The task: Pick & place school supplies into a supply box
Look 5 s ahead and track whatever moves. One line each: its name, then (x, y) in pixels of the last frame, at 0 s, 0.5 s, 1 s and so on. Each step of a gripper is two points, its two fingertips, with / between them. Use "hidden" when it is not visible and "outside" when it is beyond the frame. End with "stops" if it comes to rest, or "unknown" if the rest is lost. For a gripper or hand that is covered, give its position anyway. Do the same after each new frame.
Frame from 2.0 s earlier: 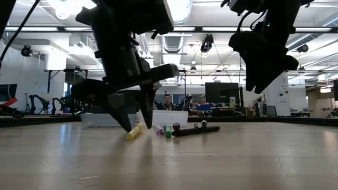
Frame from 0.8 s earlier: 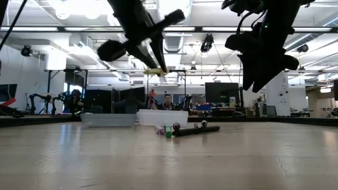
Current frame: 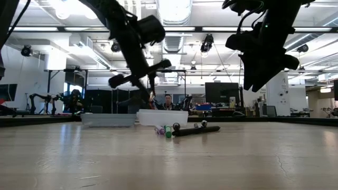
black pen: (204, 125) (204, 125) (204, 125) (204, 125) (203, 125) (202, 125) (200, 125) (197, 126) (195, 127) stops
robot's left gripper: (151, 97)/(153, 97) (148, 99)/(154, 97) (151, 89)/(159, 86) (144, 80)/(153, 75) (132, 75)/(141, 70) (126, 72)/(135, 67) (124, 71)/(133, 66) (124, 71)/(133, 66) (124, 71)/(133, 66) (124, 71)/(133, 66) (122, 74)/(131, 69)
robot's right gripper: (246, 90)/(253, 91) (246, 90)/(252, 91) (245, 89)/(251, 91) (235, 106)/(237, 108) (232, 120)/(227, 120) (221, 132)/(215, 129) (209, 124)/(202, 120) (209, 126)/(202, 123) (209, 130)/(202, 126) (210, 131)/(203, 127) (208, 133)/(201, 130)

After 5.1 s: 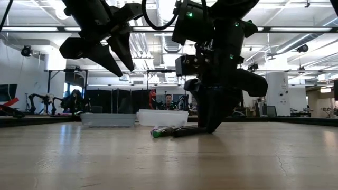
purple pen: (156, 130) (149, 129) (144, 129) stops
green pen: (163, 131) (155, 129) stops
black marker: (192, 131) (189, 130) (190, 106) (173, 91) hidden hidden hidden hidden hidden hidden hidden
robot's left gripper: (122, 74)/(131, 69) (122, 74)/(131, 69) (122, 74)/(131, 69) (118, 62)/(126, 57) (118, 60)/(127, 56) (117, 62)/(126, 58) (124, 86)/(133, 80) (133, 95)/(143, 91) (140, 107)/(151, 103) (137, 121)/(151, 119) (137, 129)/(146, 129)
robot's right gripper: (210, 134)/(203, 131) (213, 135)/(212, 135) (206, 108)/(206, 108) (176, 93)/(177, 93) (171, 94)/(176, 97) (176, 95)/(182, 100) (206, 97)/(211, 99) (219, 101)/(224, 103) (225, 101)/(231, 102) stops

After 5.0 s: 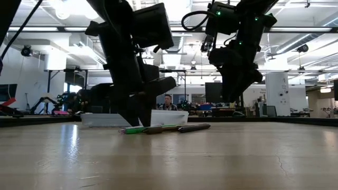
purple pen: (144, 129) (137, 128) (155, 98) (161, 87) (154, 96) hidden hidden hidden hidden hidden hidden
robot's left gripper: (137, 129)/(146, 129) (145, 127)/(146, 127) (167, 80)/(168, 80) (160, 92)/(161, 92) (154, 96)/(160, 93) (158, 89)/(165, 83) (160, 75)/(167, 69) (155, 66)/(163, 58) (148, 51)/(156, 42) (147, 45)/(154, 36) (146, 44)/(154, 35)
robot's right gripper: (225, 100)/(230, 102) (226, 101)/(231, 103) (225, 98)/(230, 100) (229, 77)/(234, 79) (227, 89)/(232, 92) (220, 86)/(222, 88) (225, 84)/(225, 86) (234, 113)/(224, 110) (216, 115)/(206, 113) (211, 122)/(202, 119) (204, 126)/(197, 123)

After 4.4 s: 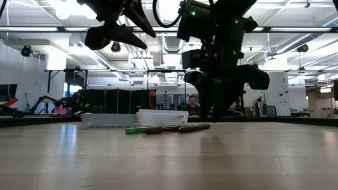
green pen: (153, 129) (153, 129) (153, 129) (153, 129) (154, 129) (155, 129) (148, 129) (143, 129) stops
brown grip pen: (167, 129) (166, 129) (166, 129) (165, 129) (163, 129) (161, 129) (158, 129) stops
black pen: (194, 128) (194, 128) (193, 128) (193, 128) (194, 128) (196, 128) (208, 117) (201, 100) (178, 87) hidden hidden
robot's left gripper: (147, 45)/(154, 36) (146, 45)/(154, 35) (146, 44)/(154, 35) (146, 45)/(154, 35) (146, 45)/(154, 35) (146, 45)/(154, 35) (146, 45)/(154, 35) (145, 43)/(152, 34) (142, 38)/(149, 27) (137, 40)/(144, 29) (139, 44)/(147, 34)
robot's right gripper: (213, 121)/(203, 118) (208, 130)/(200, 127) (198, 121)/(192, 118) (201, 125)/(195, 123) (198, 128)/(193, 126) (207, 135)/(202, 133) (221, 137)/(220, 137) (192, 91)/(192, 92) (167, 93)/(168, 94) (161, 91)/(168, 96) (180, 88)/(188, 93)

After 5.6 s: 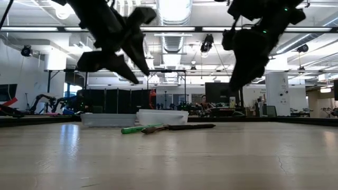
green pen: (143, 129) (143, 129) (143, 129) (141, 129) (138, 128) (138, 128) (154, 84) (156, 91) (151, 102) (147, 110) (147, 110)
robot's left gripper: (138, 81)/(147, 75) (136, 105)/(145, 102) (139, 104)/(148, 104) (141, 118)/(149, 118) (138, 127)/(145, 127) (140, 130)/(141, 130) (156, 84)/(157, 83) (156, 91)/(157, 90) (151, 101)/(154, 100) (154, 98)/(162, 93) (156, 79)/(165, 73)
robot's right gripper: (229, 87)/(231, 91) (216, 75)/(220, 81) (217, 77)/(221, 82) (217, 77)/(221, 82) (217, 77)/(221, 82) (217, 77)/(221, 82) (214, 74)/(222, 80) (213, 73)/(222, 80) (214, 74)/(222, 80) (214, 74)/(221, 81) (217, 102)/(218, 102)

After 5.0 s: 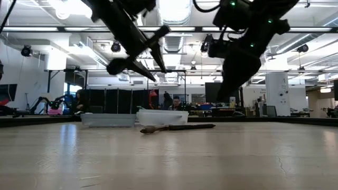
brown grip pen: (155, 129) (155, 129) (155, 129) (155, 129) (155, 129) (150, 129) stops
black pen: (189, 127) (189, 127) (189, 127) (189, 127) (189, 127) (196, 114) hidden hidden hidden hidden hidden
robot's left gripper: (156, 79)/(165, 73) (138, 56)/(146, 48) (119, 63)/(127, 55) (98, 64)/(105, 54) (97, 51)/(102, 41) (105, 50)/(111, 41) (107, 51)/(114, 42) (107, 50)/(113, 41) (105, 52)/(112, 43) (104, 58)/(110, 49) (99, 56)/(100, 47)
robot's right gripper: (217, 102)/(218, 102) (207, 118)/(200, 114) (205, 126)/(198, 122) (201, 131)/(198, 130) (202, 131)/(198, 130) (210, 130)/(209, 130) (159, 81)/(160, 82) (165, 107)/(167, 109) (163, 94)/(170, 99) (170, 92)/(180, 97) (166, 85)/(176, 91)

